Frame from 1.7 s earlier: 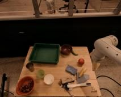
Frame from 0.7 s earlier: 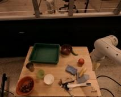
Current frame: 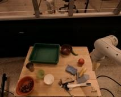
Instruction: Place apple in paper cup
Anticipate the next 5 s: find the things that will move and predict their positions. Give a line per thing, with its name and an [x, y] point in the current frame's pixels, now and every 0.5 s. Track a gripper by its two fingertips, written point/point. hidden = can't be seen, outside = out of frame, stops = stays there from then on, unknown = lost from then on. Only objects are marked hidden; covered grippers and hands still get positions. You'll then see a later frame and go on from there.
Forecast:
robot's right gripper: [94, 71]/[91, 57] [94, 71]/[91, 57] [94, 71]/[91, 57] [94, 71]/[91, 57] [94, 71]/[91, 57] [94, 71]/[91, 57] [94, 70]/[89, 56] [94, 69]/[87, 56] [93, 67]/[86, 55] [93, 66]/[85, 55] [93, 65]/[84, 54]

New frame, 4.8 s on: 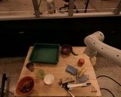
robot's right gripper: [93, 65]/[84, 55] [93, 64]/[84, 54] [94, 63]/[84, 54] [94, 62]/[83, 54] [93, 62]/[83, 55] [93, 62]/[82, 55] [90, 65]/[79, 58] [88, 65]/[77, 59] [85, 64]/[77, 60] [82, 62]/[80, 61] [81, 62]/[81, 61]

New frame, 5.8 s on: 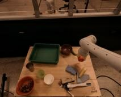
red apple: [81, 59] [79, 60] [76, 62] [73, 63] [71, 65] [68, 66] [66, 68] [63, 70] [60, 71] [58, 73] [55, 76]
robot's right gripper: [81, 59]/[80, 59] [80, 59]/[80, 58] [78, 59]/[77, 59] [75, 61]/[74, 61] [72, 63]/[71, 63] [66, 65]/[65, 65] [62, 67]/[62, 67] [60, 69]/[59, 69] [58, 72]/[57, 71] [56, 74]/[55, 74] [53, 77]/[52, 77]

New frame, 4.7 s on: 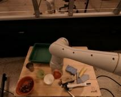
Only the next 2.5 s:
red apple: [57, 75] [54, 78] [53, 78] [51, 77] [50, 77] [49, 76]
robot's right gripper: [56, 75]/[55, 75] [52, 79]/[51, 79] [51, 78]/[50, 78] [49, 78]/[48, 78] [50, 78]/[46, 78] [54, 77]/[40, 77]

